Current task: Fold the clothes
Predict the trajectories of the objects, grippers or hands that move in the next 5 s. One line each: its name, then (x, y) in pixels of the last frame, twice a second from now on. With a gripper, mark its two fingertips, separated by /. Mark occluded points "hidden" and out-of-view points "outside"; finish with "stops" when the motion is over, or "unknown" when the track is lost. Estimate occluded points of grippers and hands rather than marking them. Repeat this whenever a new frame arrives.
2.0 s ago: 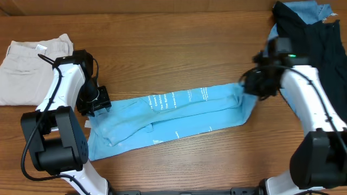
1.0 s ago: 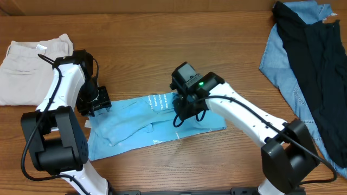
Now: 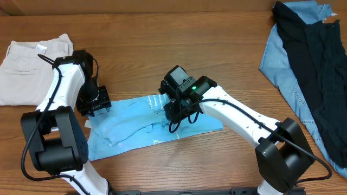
robot's right gripper: (168, 119)/(175, 114) (171, 118)/(179, 113) (168, 107)/(177, 102) (169, 107)/(172, 105) (167, 108)/(167, 108) (173, 104)/(177, 101) (190, 90)/(195, 88) (194, 99)/(198, 97) (189, 96)/(196, 94) (191, 100)/(199, 98) (194, 98)/(205, 96)

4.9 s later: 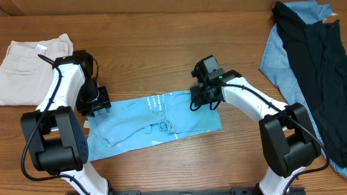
light blue t-shirt: (151, 123) (151, 123) (151, 123) (151, 123) (151, 123) (151, 123) (151, 122) (141, 118) (126, 114) (126, 112) (141, 113)
robot's left gripper: (95, 116)/(107, 111) (86, 117)/(102, 111) (86, 133)/(103, 125) (93, 132)/(104, 126) (89, 133)/(104, 126) (91, 133)/(104, 126) (95, 130)/(103, 126) (98, 125)/(99, 124) (65, 103)/(68, 101) (91, 87)/(93, 86) (125, 85)/(128, 85)
robot's right gripper: (193, 100)/(203, 97) (199, 76)/(217, 72) (203, 81)/(221, 76) (203, 81)/(221, 76) (203, 81)/(221, 76) (203, 82)/(222, 77) (204, 82)/(222, 77) (207, 79)/(226, 76) (235, 70)/(255, 71) stops

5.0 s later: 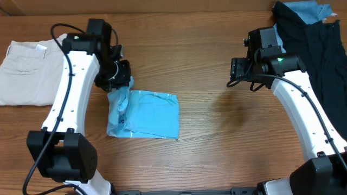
light blue t-shirt: (141, 113) (145, 114) (145, 114) (146, 113) (146, 112) (146, 112) (146, 112) (146, 112) (146, 112) (149, 114) (151, 115)
robot's left gripper: (125, 85)/(128, 85) (136, 88)/(139, 87) (139, 89)/(143, 88) (139, 89)/(146, 89) (120, 90)/(132, 87) (131, 109)/(140, 106) (125, 105)/(137, 102) (128, 103)/(138, 102) (141, 106)/(143, 106) (169, 116)/(170, 117) (167, 127)/(173, 128)
robot's right gripper: (233, 72)/(253, 72) (232, 73)/(252, 74) (232, 73)/(252, 74) (232, 73)/(252, 74) (227, 75)/(246, 75) stops

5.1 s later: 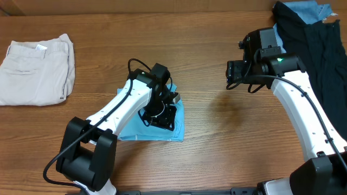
light blue t-shirt: (151, 115) (151, 115) (151, 115) (151, 116) (151, 119) (151, 120) (151, 120) (151, 120) (153, 124) (153, 127) (156, 129)
robot's left gripper: (166, 128)/(172, 129) (137, 83)/(146, 83) (126, 96)/(135, 95) (125, 111)/(133, 110) (123, 123)/(131, 122) (127, 118)/(134, 117) (127, 95)/(135, 94) (134, 88)/(148, 89) (148, 107)/(160, 110) (149, 110)/(161, 114) (158, 122)/(158, 122)
robot's right gripper: (227, 75)/(247, 75) (216, 81)/(234, 81) (182, 119)/(196, 116) (167, 134)/(181, 131) (167, 141)/(181, 139) (184, 128)/(199, 127) (192, 126)/(198, 124) (180, 127)/(188, 123) (185, 121)/(194, 118) (193, 115)/(202, 113) (195, 115)/(204, 112)

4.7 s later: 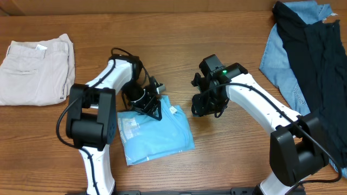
light blue t-shirt: (156, 132) (156, 127) (129, 100) (94, 73) (61, 62) (41, 61) (37, 63) (36, 67) (34, 69) stops
robot's left gripper: (151, 116)/(161, 119) (156, 118)/(156, 118) (120, 79)/(121, 79) (84, 62)/(85, 62) (45, 50)/(46, 50) (21, 53)/(22, 53) (15, 55)/(16, 55) (7, 63)/(20, 58) (5, 65)/(29, 52) (31, 45)/(56, 35) (34, 51)/(55, 42)
robot's right gripper: (194, 115)/(203, 113) (196, 114)/(206, 112) (215, 100)/(225, 99) (225, 95)/(235, 95) stops

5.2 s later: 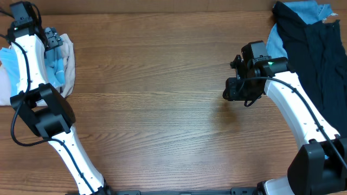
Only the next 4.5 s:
robot's left gripper: (33, 51)/(54, 42) (46, 49)/(48, 48) (55, 37)/(57, 36) (60, 45)/(75, 38) (79, 41)/(98, 38) (112, 65)/(139, 65) (100, 80)/(130, 80) (80, 95)/(115, 94) (77, 113)/(111, 110) (78, 116)/(111, 113)
robot's right gripper: (225, 96)/(235, 96) (225, 96)/(235, 96) (225, 96)/(235, 96) (224, 94)/(235, 94) (213, 72)/(236, 70) (222, 76)/(246, 76) (236, 75)/(264, 76) (243, 97)/(272, 97) (238, 105)/(265, 107) (235, 110)/(261, 112)

